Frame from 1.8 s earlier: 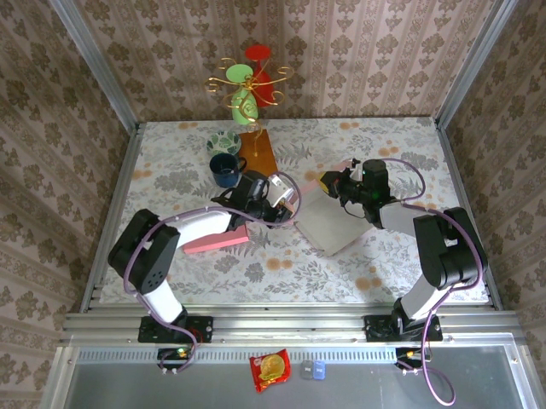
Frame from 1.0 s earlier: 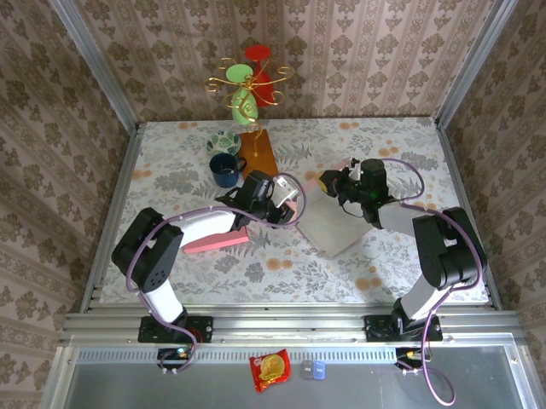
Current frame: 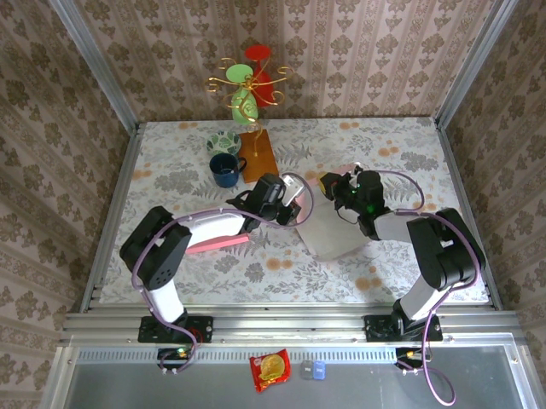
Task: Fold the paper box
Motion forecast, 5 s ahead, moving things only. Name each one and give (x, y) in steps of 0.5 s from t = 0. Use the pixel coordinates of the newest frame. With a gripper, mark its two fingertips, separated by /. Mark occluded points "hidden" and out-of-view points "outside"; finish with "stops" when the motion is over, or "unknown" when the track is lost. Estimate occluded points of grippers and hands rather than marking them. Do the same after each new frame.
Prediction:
pink paper box with white interior: (331, 214) (331, 215) (330, 215) (329, 216) (327, 216) (325, 215) (321, 211) (315, 205) (310, 200) (313, 199) (315, 199)
robot's left gripper: (293, 203)/(298, 207) (292, 200)/(299, 205) (292, 200)/(299, 205) (291, 200)/(297, 202) (292, 198)/(295, 200) (290, 197)/(292, 197) (286, 193)/(288, 193) (275, 186)/(276, 187) (278, 181)/(279, 182) (288, 183)/(289, 184) (288, 185)/(289, 185)
robot's right gripper: (318, 178)/(318, 178) (320, 177)/(320, 178) (320, 178)/(320, 179) (317, 180)/(317, 181) (317, 180)/(317, 180) (316, 180)/(316, 180) (323, 177)/(325, 194) (361, 159)/(367, 175) (362, 168)/(368, 174) (356, 166)/(361, 170) (354, 162)/(361, 165)

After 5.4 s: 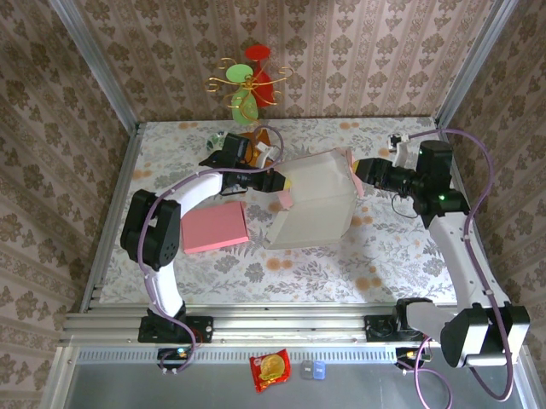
pink paper box with white interior: (315, 199) (314, 198) (314, 198) (315, 198) (320, 197) (327, 195) (327, 196) (328, 197) (326, 208) (323, 219) (320, 220)
robot's left gripper: (288, 185)/(289, 185) (288, 185)/(289, 185) (288, 186)/(289, 186) (288, 187)/(289, 187) (289, 187)/(290, 187) (295, 186)/(296, 186) (296, 187)/(296, 187) (296, 187)/(297, 187) (297, 197)/(298, 197) (296, 208)/(299, 208) (292, 208)/(295, 209)
robot's right gripper: (353, 165)/(360, 167) (344, 164)/(351, 165) (338, 167)/(347, 166) (338, 172)/(348, 170) (350, 169)/(353, 169) (359, 169)/(360, 168) (359, 169)/(360, 168) (360, 169)/(361, 169) (360, 184)/(360, 184) (357, 198)/(358, 197) (355, 197)/(356, 197)

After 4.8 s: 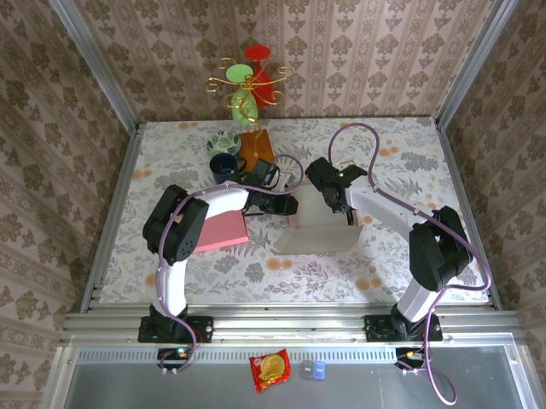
pink paper box with white interior: (321, 220) (319, 219) (316, 218) (311, 217) (308, 218) (309, 219) (312, 220) (312, 220) (306, 219) (306, 220) (313, 220)
robot's left gripper: (291, 209)/(296, 210) (292, 209)/(294, 209) (286, 207)/(291, 208) (284, 205)/(286, 206) (278, 205)/(284, 205) (277, 206)/(284, 205) (280, 204)/(288, 204) (285, 205)/(287, 205) (278, 203)/(279, 203) (274, 205)/(285, 207) (280, 209)/(295, 211)
robot's right gripper: (356, 198)/(357, 198) (354, 198)/(355, 197) (352, 199)/(353, 199) (349, 200)/(350, 200) (348, 200)/(348, 200) (347, 201)/(348, 201) (349, 201)/(350, 201) (349, 202)/(350, 201) (344, 201)/(345, 201) (344, 204)/(345, 204) (348, 207)/(349, 207)

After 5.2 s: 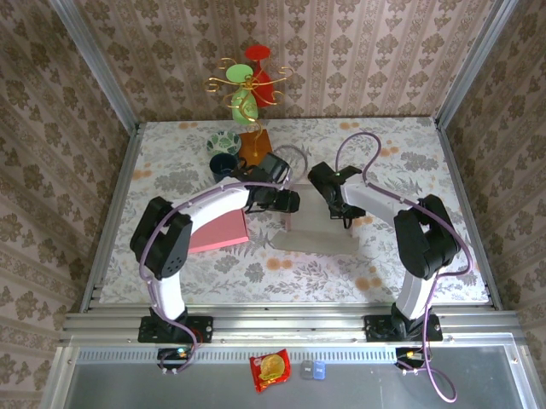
pink paper box with white interior: (317, 220) (327, 221) (337, 223) (341, 223) (341, 223) (341, 223) (339, 221) (332, 217) (324, 219) (315, 219) (308, 213)
robot's left gripper: (279, 204)/(295, 206) (262, 185)/(274, 185) (274, 216)/(284, 215) (286, 224)/(295, 222) (291, 223)/(299, 220) (298, 218)/(305, 215) (301, 218)/(307, 215) (299, 213)/(305, 210) (297, 209)/(302, 206) (307, 196)/(312, 193) (308, 190)/(314, 187)
robot's right gripper: (354, 211)/(355, 211) (376, 230)/(376, 230) (368, 250)/(369, 251) (353, 242)/(360, 254) (377, 202)/(381, 208) (370, 215)/(371, 217) (364, 216)/(365, 219) (353, 218)/(355, 221) (346, 228)/(348, 230) (331, 238)/(333, 242) (323, 237)/(327, 247)

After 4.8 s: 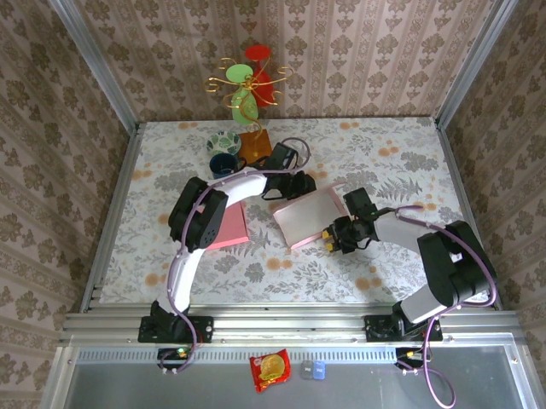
pink paper box with white interior: (311, 216) (305, 210) (305, 209) (305, 208) (305, 207) (304, 205) (301, 202) (292, 207) (299, 205) (300, 201) (299, 200)
robot's left gripper: (310, 193)/(315, 190) (295, 188)/(305, 185) (267, 167)/(279, 165) (250, 199)/(262, 203) (255, 205)/(267, 212) (262, 199)/(268, 203) (264, 196)/(264, 196) (257, 188)/(258, 189) (266, 183)/(266, 183) (266, 180)/(267, 181) (264, 176)/(266, 177)
robot's right gripper: (324, 238)/(326, 245) (328, 231)/(333, 242) (350, 199)/(364, 205) (339, 185)/(353, 179) (331, 174)/(340, 165) (327, 170)/(333, 164) (325, 166)/(326, 166) (326, 184)/(327, 183) (330, 186)/(337, 180) (333, 178)/(336, 175) (333, 179)/(336, 177)

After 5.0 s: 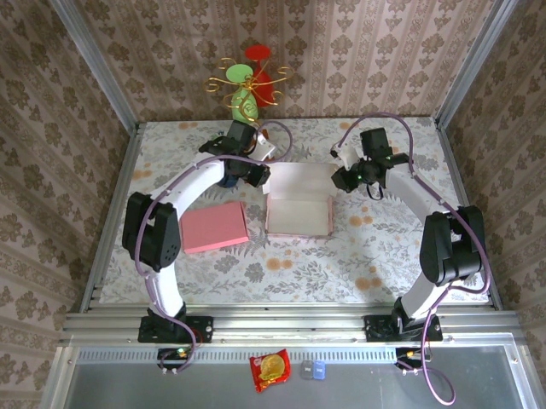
pink paper box with white interior: (299, 200) (299, 200) (296, 197) (298, 195) (303, 189) (304, 188) (305, 192) (307, 196) (310, 200) (313, 205) (313, 206)
robot's left gripper: (264, 176)/(266, 177) (265, 177)/(266, 178) (264, 177)/(265, 177) (268, 174)/(268, 174) (273, 165)/(273, 165) (275, 172)/(276, 172) (276, 178)/(277, 178) (280, 189)/(280, 189) (283, 190)/(283, 190) stops
robot's right gripper: (333, 179)/(336, 177) (334, 180)/(334, 180) (331, 182)/(332, 181) (332, 178)/(332, 178) (334, 169)/(335, 169) (334, 180)/(334, 180) (334, 185)/(337, 185) (327, 192)/(342, 196) (322, 203)/(341, 216) (329, 202)/(343, 222) (333, 197)/(334, 214)

